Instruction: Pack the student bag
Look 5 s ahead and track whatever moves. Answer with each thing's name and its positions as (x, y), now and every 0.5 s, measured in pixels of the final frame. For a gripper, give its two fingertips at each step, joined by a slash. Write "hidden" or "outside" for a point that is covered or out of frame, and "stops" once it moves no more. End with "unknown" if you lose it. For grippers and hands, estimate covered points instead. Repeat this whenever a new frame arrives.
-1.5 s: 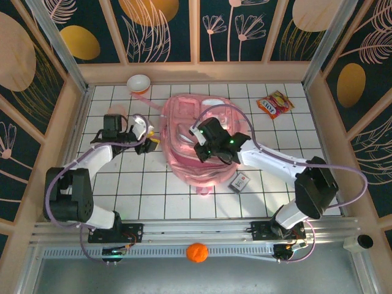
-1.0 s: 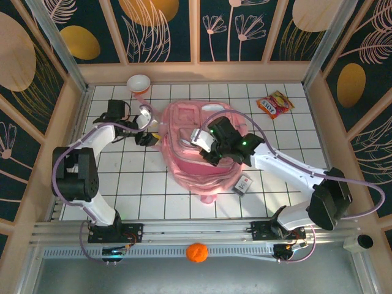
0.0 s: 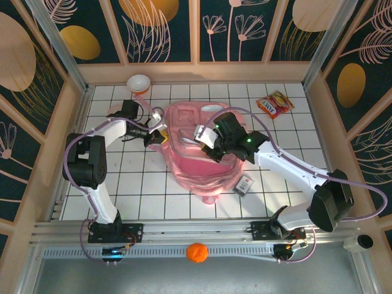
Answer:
pink backpack: (203, 147) (201, 145) (199, 143) (197, 142) (196, 142) (195, 142) stops
robot's left gripper: (167, 138)/(167, 138) (165, 142)/(165, 142) (162, 144)/(162, 145) (161, 149)/(161, 149) (163, 155)/(163, 156) (162, 159)/(162, 160) (153, 158)/(159, 163) (159, 160)/(164, 166) (165, 163)/(167, 167) stops
robot's right gripper: (203, 147)/(203, 147) (199, 149)/(199, 149) (195, 148)/(200, 144) (179, 151)/(179, 151) (182, 146)/(182, 146) (183, 143)/(183, 143) (189, 135)/(194, 140) (196, 164)/(202, 170) stops

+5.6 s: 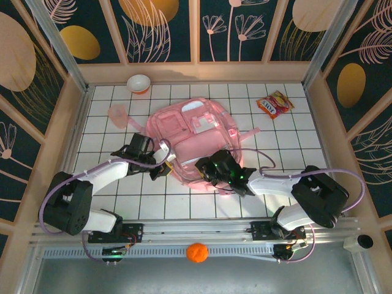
pink backpack: (193, 143) (189, 138) (176, 135) (176, 134) (177, 134) (178, 134) stops
robot's left gripper: (171, 169)/(171, 169) (179, 173)/(180, 174) (195, 170)/(197, 180) (177, 149)/(180, 165) (179, 155)/(179, 159) (181, 156)/(181, 156) (180, 156)/(180, 156) (179, 154)/(179, 154) (181, 139)/(185, 154) (186, 140)/(186, 157) (189, 149)/(189, 150)
robot's right gripper: (196, 165)/(199, 169) (197, 159)/(199, 162) (199, 148)/(203, 152) (206, 144)/(211, 146) (200, 162)/(206, 164) (195, 168)/(202, 170) (190, 170)/(197, 170) (195, 171)/(195, 171) (197, 165)/(197, 165) (197, 165)/(197, 165) (201, 165)/(201, 165)

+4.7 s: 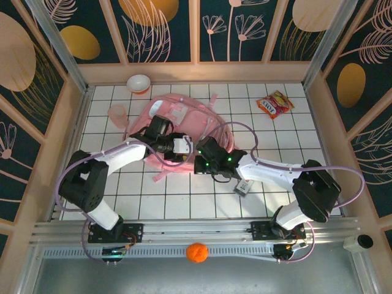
robot's left gripper: (187, 142)/(187, 157) (189, 148)/(189, 149) (189, 148)/(189, 148) (188, 149)/(188, 149) (188, 148)/(188, 148) (175, 142)/(177, 154) (185, 155)/(186, 169) (187, 162)/(187, 162) (180, 161)/(180, 161) (183, 156)/(186, 169) (198, 156)/(200, 164)
robot's right gripper: (197, 165)/(197, 165) (202, 165)/(202, 165) (200, 165)/(204, 165) (213, 159)/(213, 159) (217, 156)/(217, 156) (194, 171)/(194, 171) (193, 171)/(193, 171) (200, 165)/(200, 165) (214, 158)/(214, 158) (206, 164)/(206, 164) (208, 163)/(208, 163)

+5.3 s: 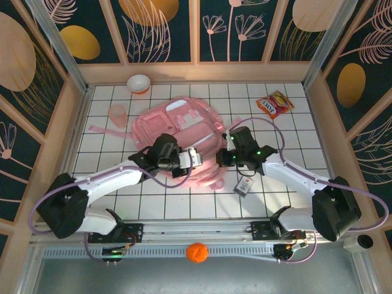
pink backpack: (180, 141) (181, 145) (181, 145) (183, 151) (183, 153) (183, 154) stops
robot's left gripper: (195, 163)/(196, 163) (178, 162)/(180, 173) (196, 156)/(199, 170) (195, 167)/(195, 167) (190, 170)/(189, 170) (184, 166)/(184, 166) (183, 173)/(183, 173) (180, 178)/(180, 180) (185, 157)/(188, 182) (169, 151)/(173, 174) (172, 155)/(173, 178)
robot's right gripper: (217, 158)/(217, 158) (209, 167)/(209, 167) (208, 169)/(208, 169) (218, 163)/(218, 163) (219, 153)/(219, 153) (219, 150)/(219, 150) (221, 151)/(221, 151) (230, 144)/(236, 144) (242, 137)/(250, 136) (244, 135)/(260, 133) (235, 144)/(249, 138)

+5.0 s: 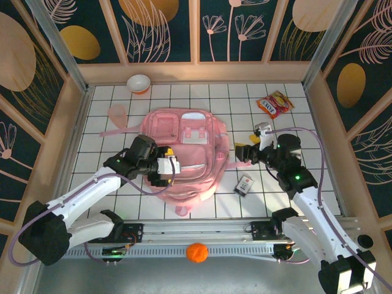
pink backpack: (184, 156) (184, 156) (186, 151) (185, 154) (184, 154) (184, 154) (187, 154) (189, 152) (188, 148) (187, 144) (187, 142)
robot's left gripper: (172, 156)/(173, 178) (170, 162)/(170, 181) (170, 161)/(170, 161) (169, 163)/(170, 163) (171, 164)/(171, 164) (171, 162)/(171, 162) (171, 160)/(171, 160) (169, 155)/(169, 155) (165, 145)/(165, 146) (169, 143)/(170, 144) (171, 142)/(171, 142)
robot's right gripper: (235, 144)/(249, 138) (233, 147)/(245, 139) (232, 149)/(241, 141) (216, 162)/(221, 150) (209, 161)/(212, 148) (206, 163)/(207, 153) (209, 164)/(209, 159) (208, 158)/(208, 157) (202, 154)/(202, 153) (201, 150)/(201, 150) (199, 146)/(199, 146)

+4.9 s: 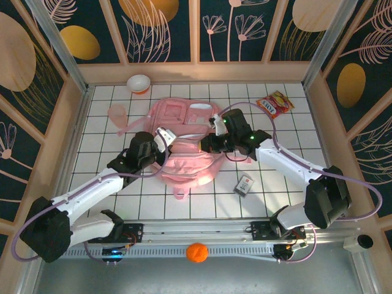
pink backpack: (187, 143) (187, 141) (189, 142) (189, 144) (191, 145) (197, 141) (197, 140) (194, 139) stops
robot's left gripper: (170, 142)/(170, 142) (173, 140)/(173, 141) (179, 146)/(179, 146) (181, 148)/(181, 148) (181, 150)/(181, 150) (175, 134)/(179, 141) (172, 128)/(183, 140) (180, 141)/(189, 152) (182, 149)/(193, 161) (184, 150)/(196, 158) (190, 150)/(196, 154)
robot's right gripper: (199, 147)/(199, 147) (198, 145)/(202, 146) (212, 142)/(219, 146) (209, 139)/(214, 144) (211, 140)/(211, 140) (211, 141)/(211, 141) (207, 141)/(207, 141) (202, 141)/(202, 142) stops

